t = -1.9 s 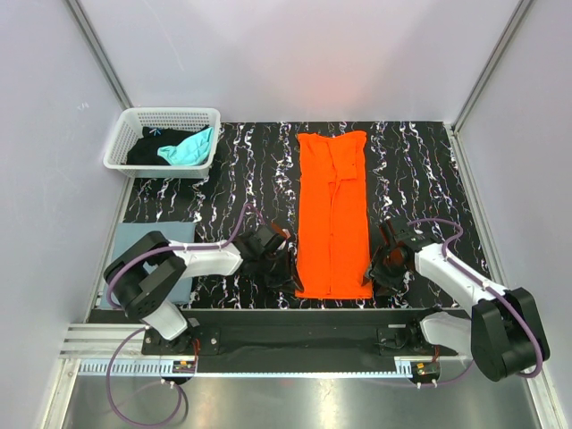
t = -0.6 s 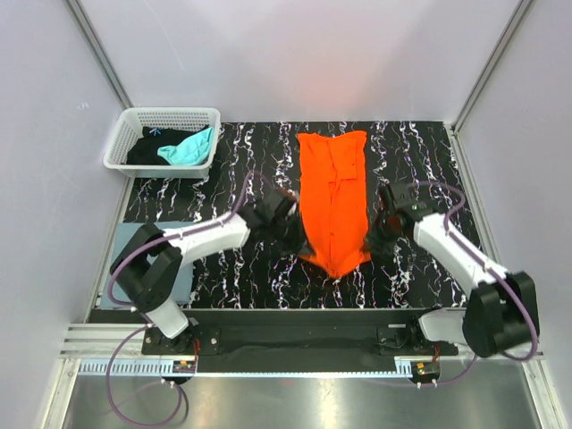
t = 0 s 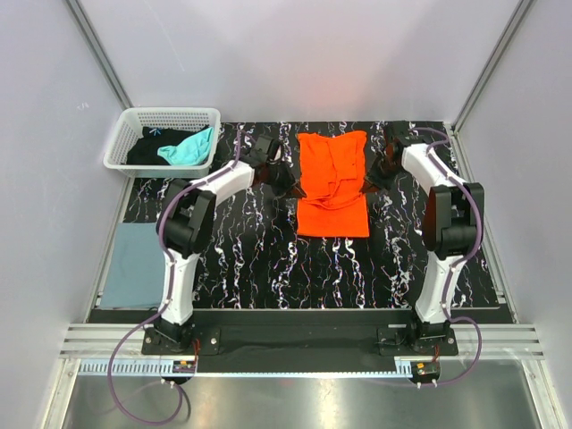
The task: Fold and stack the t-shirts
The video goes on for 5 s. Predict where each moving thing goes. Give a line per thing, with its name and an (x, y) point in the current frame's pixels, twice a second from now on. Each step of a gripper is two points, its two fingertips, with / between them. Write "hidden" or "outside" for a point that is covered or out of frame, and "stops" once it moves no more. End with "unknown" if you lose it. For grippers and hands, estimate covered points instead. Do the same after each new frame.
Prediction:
orange t-shirt: (333, 186) (333, 185) (333, 183) (333, 183) (333, 181) (333, 180) (333, 179) (326, 187) (320, 196) (316, 203) (314, 207)
robot's left gripper: (305, 196)/(305, 196) (306, 186)/(306, 186) (289, 181)/(301, 174) (311, 202)/(322, 201) (308, 204)/(316, 201) (316, 190)/(326, 186) (314, 202)/(323, 199) (305, 220)/(315, 217) (290, 253)/(305, 250) (272, 275)/(283, 265) (285, 270)/(290, 257)
robot's right gripper: (363, 192)/(363, 192) (369, 186)/(369, 186) (366, 168)/(373, 174) (342, 197)/(356, 202) (341, 195)/(356, 199) (349, 153)/(370, 159) (366, 204)/(366, 204) (365, 224)/(365, 224) (363, 240)/(374, 249) (351, 261)/(360, 273) (352, 251)/(357, 264)

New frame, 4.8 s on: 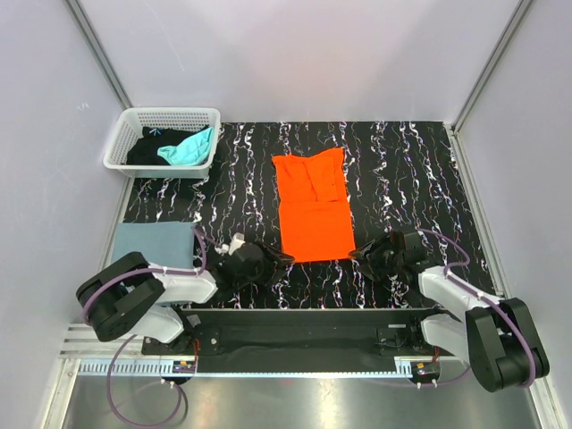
orange t-shirt: (314, 207) (314, 207) (314, 207) (316, 223) (317, 242) (314, 235) (313, 221) (313, 212) (314, 205) stops
robot's left gripper: (285, 271)/(292, 257) (285, 267)/(288, 256) (285, 261)/(285, 261) (284, 271)/(284, 271) (281, 299)/(281, 299) (275, 258)/(275, 258) (268, 204)/(268, 204) (276, 185)/(276, 185) (278, 179)/(278, 179) (263, 161)/(271, 156) (293, 177)/(299, 174)
robot's right gripper: (351, 253)/(358, 267) (350, 247)/(354, 257) (351, 253)/(351, 253) (357, 270)/(357, 270) (361, 287)/(361, 287) (360, 262)/(360, 262) (348, 205)/(348, 205) (348, 187)/(348, 187) (347, 181)/(348, 182) (361, 159)/(373, 169) (343, 170)/(344, 170)

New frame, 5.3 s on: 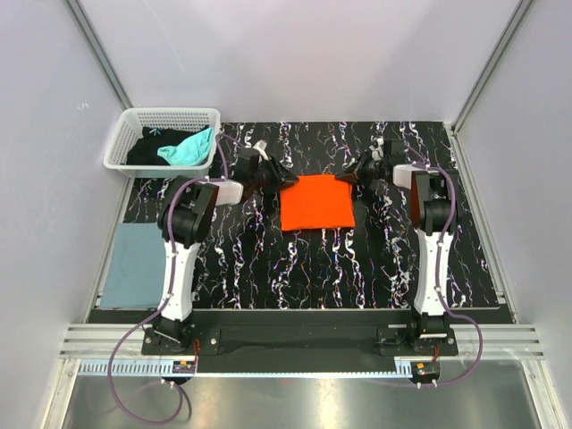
robot's left gripper: (292, 183)/(298, 179) (288, 174)/(295, 168) (285, 182)/(292, 177) (284, 212)/(291, 207) (257, 212)/(267, 205) (221, 257)/(231, 244) (211, 276)/(221, 258) (221, 262)/(238, 236) (261, 232)/(275, 209) (285, 218)/(296, 194) (288, 203)/(289, 200)
robot's right gripper: (337, 177)/(337, 177) (351, 168)/(353, 171) (330, 165)/(333, 169) (329, 211)/(331, 215) (318, 212)/(341, 213) (305, 252)/(310, 224) (292, 224)/(292, 212) (301, 223)/(301, 223) (307, 220)/(307, 220) (310, 214)/(310, 214) (309, 214)/(310, 211)

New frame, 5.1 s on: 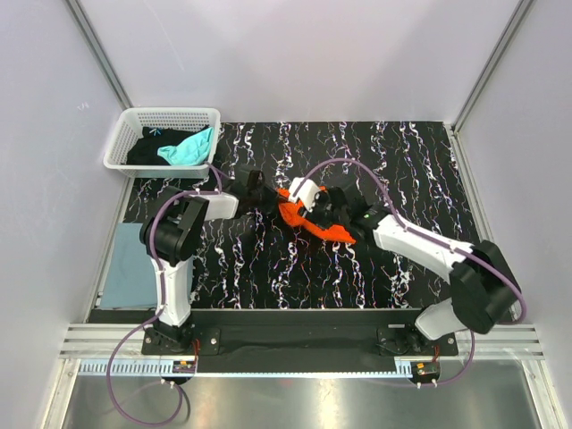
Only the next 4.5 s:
orange t-shirt: (317, 214) (273, 219) (227, 223) (189, 209) (171, 210) (159, 217) (150, 230) (152, 252) (149, 263) (147, 265)
robot's left gripper: (288, 202)/(289, 201) (261, 197)/(262, 196) (206, 203)/(207, 202) (165, 178)/(166, 177) (133, 185)/(134, 184) (118, 192)/(118, 191) (108, 222)/(109, 221) (116, 270)/(116, 268) (117, 271)/(128, 238) (238, 253)/(261, 238)
robot's right gripper: (308, 216)/(313, 206) (324, 226)/(346, 202) (328, 233)/(352, 212) (330, 236)/(354, 216) (329, 237)/(353, 216) (328, 238)/(351, 218) (327, 240)/(349, 219) (324, 243)/(345, 222) (327, 248)/(349, 227) (336, 253)/(357, 259)

